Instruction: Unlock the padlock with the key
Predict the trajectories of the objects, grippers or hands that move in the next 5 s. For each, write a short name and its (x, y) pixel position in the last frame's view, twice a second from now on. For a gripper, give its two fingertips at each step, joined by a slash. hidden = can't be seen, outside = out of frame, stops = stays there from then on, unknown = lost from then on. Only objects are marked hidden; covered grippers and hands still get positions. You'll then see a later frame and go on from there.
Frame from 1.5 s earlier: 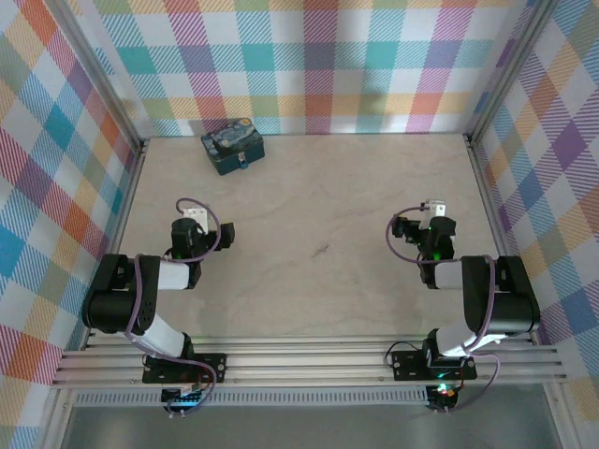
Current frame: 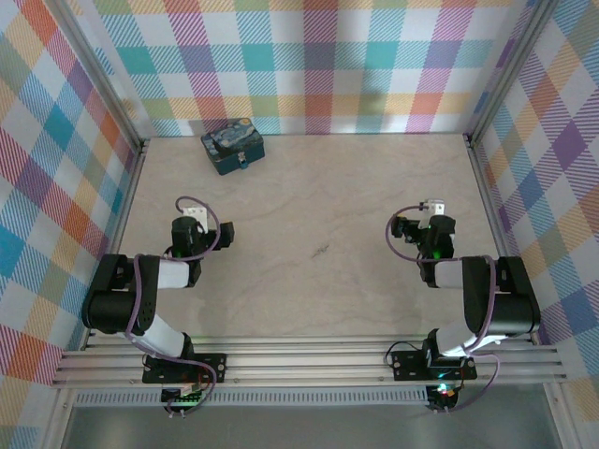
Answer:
blue painted tin box with lock: (233, 146) (233, 146) (233, 146) (232, 150) (229, 161) (244, 190) (245, 216) (244, 222) (244, 222) (244, 222) (274, 214)
robot's left gripper: (195, 224)/(225, 223) (183, 195)/(213, 184) (201, 181)/(216, 164) (208, 164)/(219, 149) (217, 181)/(224, 170) (234, 214)/(241, 205) (223, 253)/(235, 243) (211, 260)/(227, 246) (207, 248)/(221, 232) (212, 250)/(225, 234) (223, 232)/(232, 222)
robot's right gripper: (399, 215)/(430, 217) (401, 196)/(433, 198) (394, 196)/(423, 208) (384, 206)/(407, 219) (376, 205)/(398, 219) (365, 209)/(388, 221) (338, 230)/(364, 235) (308, 223)/(335, 225) (273, 202)/(295, 202) (268, 204)/(280, 203) (271, 209)/(279, 209)

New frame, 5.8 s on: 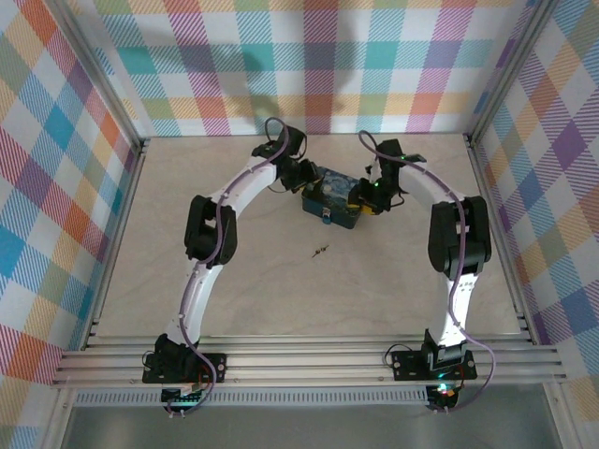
blue painted tin box with lock: (333, 197) (338, 189) (341, 184) stops
small metal keys on ring: (321, 251) (321, 251) (321, 251) (321, 251) (321, 251) (321, 251) (321, 251) (321, 251) (322, 248) (321, 228) (327, 204)
robot's left gripper: (307, 186)/(318, 180) (314, 181)/(326, 174) (303, 183)/(319, 177) (277, 221)/(295, 217) (317, 241)/(332, 245) (316, 247)/(327, 252) (315, 248)/(322, 253) (319, 250)/(319, 250) (322, 247)/(322, 247) (321, 226)/(321, 226) (325, 199)/(325, 199)
robot's right gripper: (349, 206)/(359, 210) (356, 191)/(367, 196) (351, 181)/(371, 190) (361, 202)/(382, 212) (361, 217)/(382, 227) (362, 221)/(382, 231) (362, 220)/(382, 230) (359, 218)/(378, 229) (356, 218)/(370, 229) (358, 211)/(365, 214) (330, 228)/(339, 219)

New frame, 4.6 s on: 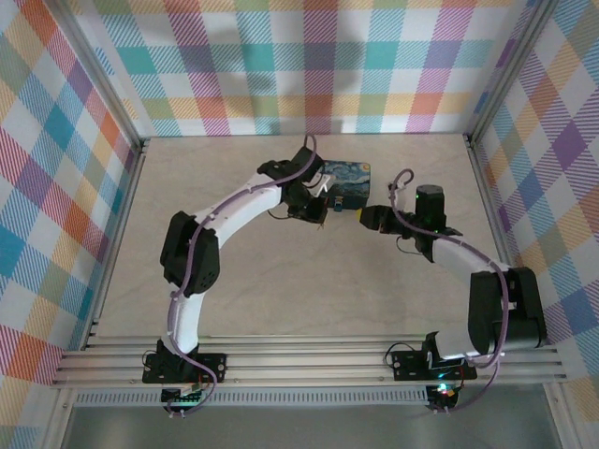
small metal keys on ring: (321, 224) (328, 199) (331, 198) (331, 197) (332, 199) (333, 202) (334, 204) (335, 203) (330, 231) (327, 245) (327, 245)
robot's left gripper: (321, 219)/(321, 220) (326, 199)/(326, 199) (328, 197)/(329, 197) (328, 196)/(328, 196) (323, 200)/(325, 200) (305, 190)/(316, 187) (327, 205)/(335, 201) (333, 204)/(333, 204) (327, 212)/(328, 212) (324, 207)/(329, 206) (324, 242)/(333, 243)
robot's right gripper: (356, 213)/(364, 214) (327, 227)/(336, 216) (328, 218)/(336, 208) (329, 205)/(331, 203) (330, 208)/(331, 208) (332, 212)/(332, 212) (333, 212)/(334, 212) (335, 212)/(335, 211) (342, 208)/(352, 195) (351, 203)/(361, 200) (368, 209)/(379, 212)

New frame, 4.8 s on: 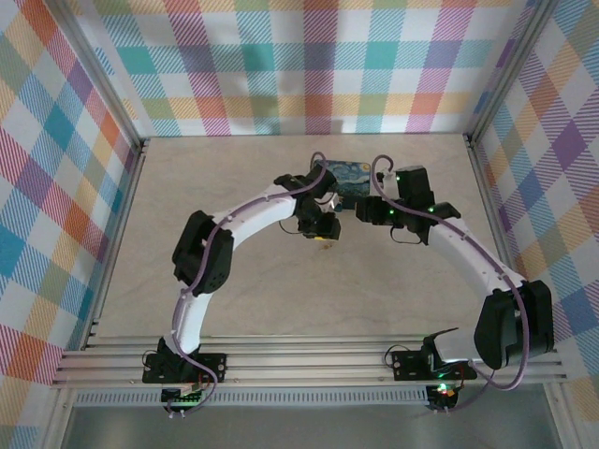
small metal keys on ring: (327, 245) (327, 245) (327, 245) (327, 247) (328, 247) (334, 228) (343, 199) stops
robot's left gripper: (325, 238)/(334, 238) (325, 237)/(335, 240) (323, 245)/(332, 249) (329, 246)/(329, 246) (326, 245)/(326, 245) (338, 227)/(338, 228) (343, 194)/(343, 194) stops
robot's right gripper: (358, 209)/(369, 209) (373, 211)/(384, 214) (375, 212)/(386, 216) (376, 208)/(386, 212) (374, 210)/(382, 215) (372, 194)/(378, 199) (368, 198)/(372, 201) (342, 204)/(348, 198) (338, 205)/(343, 197) (340, 199)/(343, 194) (341, 197)/(341, 196)

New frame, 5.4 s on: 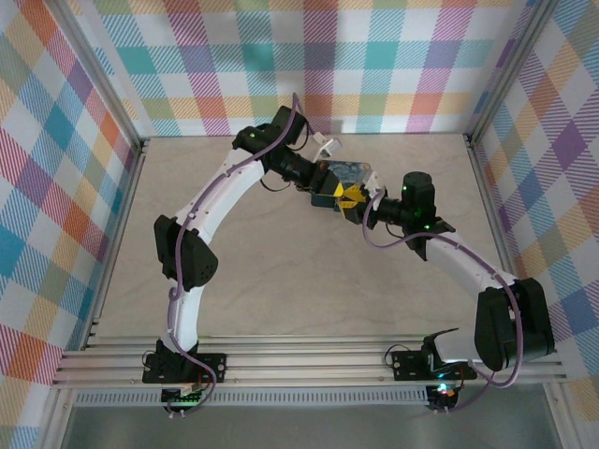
small metal keys on ring: (340, 197) (340, 197) (339, 197) (335, 197) (334, 197) (333, 197) (331, 199) (330, 201) (327, 204) (326, 192) (324, 171)
robot's left gripper: (340, 192)/(340, 192) (340, 192)/(340, 192) (338, 194)/(338, 194) (321, 193)/(327, 190) (334, 200)/(339, 195) (329, 197)/(333, 191) (328, 196)/(332, 190) (329, 199)/(333, 194) (329, 200)/(329, 200) (319, 196)/(319, 196) (317, 167)/(318, 167)
robot's right gripper: (338, 204)/(344, 194) (335, 204)/(339, 195) (339, 197)/(339, 196) (340, 195)/(340, 195) (335, 195)/(336, 195) (334, 195)/(335, 194) (331, 197)/(332, 196) (329, 199)/(329, 199) (328, 202)/(328, 201) (329, 202)/(338, 187) (348, 150)/(363, 147)

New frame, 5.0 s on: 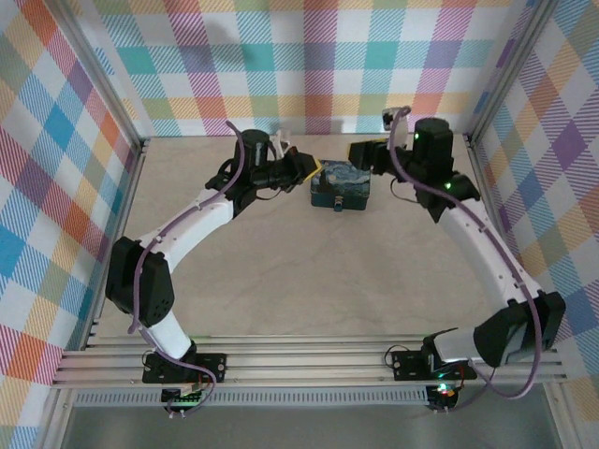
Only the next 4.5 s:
small metal keys on ring: (324, 169) (333, 152) (334, 152) (334, 160) (336, 162) (340, 160) (341, 162) (341, 165) (334, 176) (317, 198)
robot's left gripper: (318, 165)/(318, 165) (327, 147)/(327, 147) (330, 147)/(330, 147) (330, 155)/(331, 154) (315, 164)/(321, 160) (335, 153)/(337, 151) (336, 160)/(338, 157) (339, 157)/(339, 157) (327, 174)/(327, 174) (310, 207)/(310, 207)
robot's right gripper: (349, 147)/(363, 145) (341, 144)/(347, 150) (337, 144)/(339, 147) (337, 151)/(338, 151) (353, 156)/(353, 156) (344, 155)/(344, 155) (343, 151)/(344, 151) (344, 151)/(344, 151) (346, 152)/(355, 156) (333, 204)/(349, 207)

